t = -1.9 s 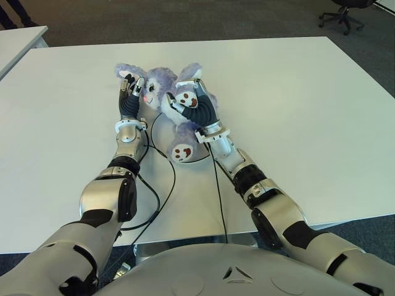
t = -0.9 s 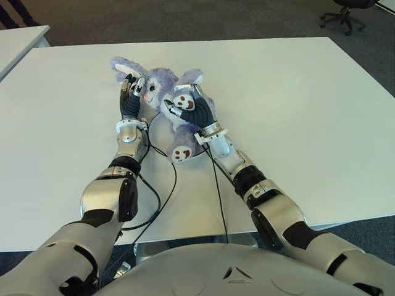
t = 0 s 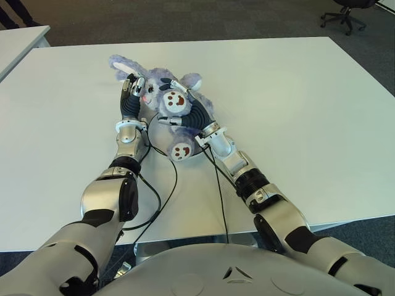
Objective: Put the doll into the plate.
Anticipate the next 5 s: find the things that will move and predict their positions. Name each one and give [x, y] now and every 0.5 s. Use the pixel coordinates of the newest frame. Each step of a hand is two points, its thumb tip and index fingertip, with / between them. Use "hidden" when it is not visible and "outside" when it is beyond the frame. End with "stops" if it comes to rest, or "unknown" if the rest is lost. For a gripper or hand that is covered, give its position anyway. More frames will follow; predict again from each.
right robot hand: [158, 120]/[161, 80] [158, 123]/[160, 80] [160, 120]/[164, 75] [162, 118]/[169, 70] [164, 113]/[172, 64] [170, 110]/[180, 59] [174, 109]/[184, 58] [176, 108]/[187, 58] [177, 110]/[187, 58] [185, 107]/[192, 52] [195, 102]/[197, 45]

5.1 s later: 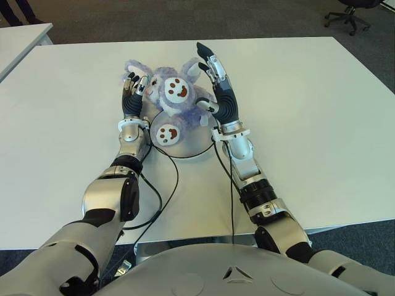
right robot hand: [197, 101]/[197, 43] [202, 95]/[205, 34] [211, 88]/[215, 29] [218, 80]/[225, 29] [223, 72]/[232, 32] [225, 69]/[236, 32] [223, 69]/[235, 38] [223, 68]/[238, 39] [225, 71]/[239, 51] [222, 72]/[237, 55] [225, 75]/[238, 64]

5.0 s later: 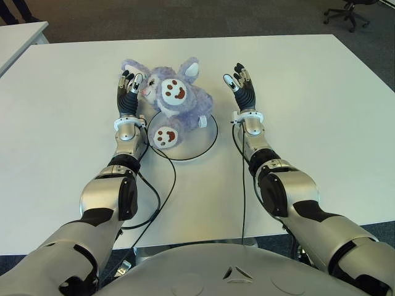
right robot hand: [225, 75]/[238, 64] [226, 75]/[240, 65] [226, 78]/[240, 69] [228, 76]/[243, 69] [230, 76]/[242, 70] [232, 75]/[243, 70] [233, 75]/[244, 70] [234, 75]/[244, 71] [234, 75]/[244, 71] [233, 76]/[244, 71] [230, 80]/[245, 72]

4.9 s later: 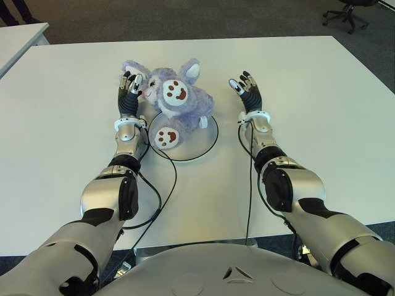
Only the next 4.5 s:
right robot hand: [230, 80]/[244, 72] [230, 80]/[245, 72] [228, 81]/[243, 72] [226, 82]/[242, 72] [224, 83]/[240, 72] stops

